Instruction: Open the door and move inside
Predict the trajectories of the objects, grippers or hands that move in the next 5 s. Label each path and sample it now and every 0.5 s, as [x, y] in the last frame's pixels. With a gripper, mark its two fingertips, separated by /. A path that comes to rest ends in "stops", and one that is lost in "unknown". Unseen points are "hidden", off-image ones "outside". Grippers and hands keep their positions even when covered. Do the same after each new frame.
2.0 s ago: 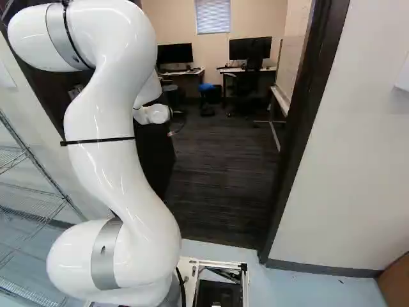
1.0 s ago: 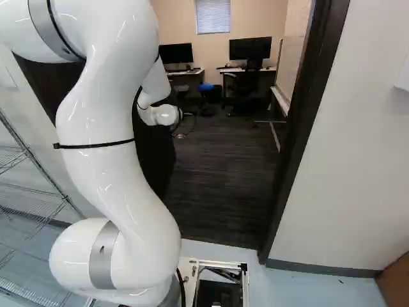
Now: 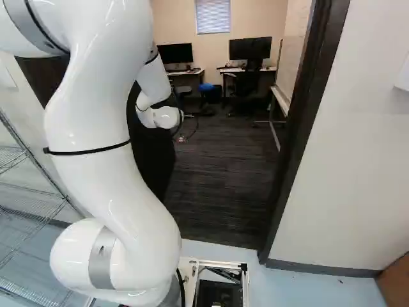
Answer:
black robot gripper: [196, 111]/[166, 103] [199, 116]/[166, 107] [202, 124]/[164, 114] [204, 133]/[162, 122] [204, 139]/[160, 126] [204, 144]/[158, 131] stops

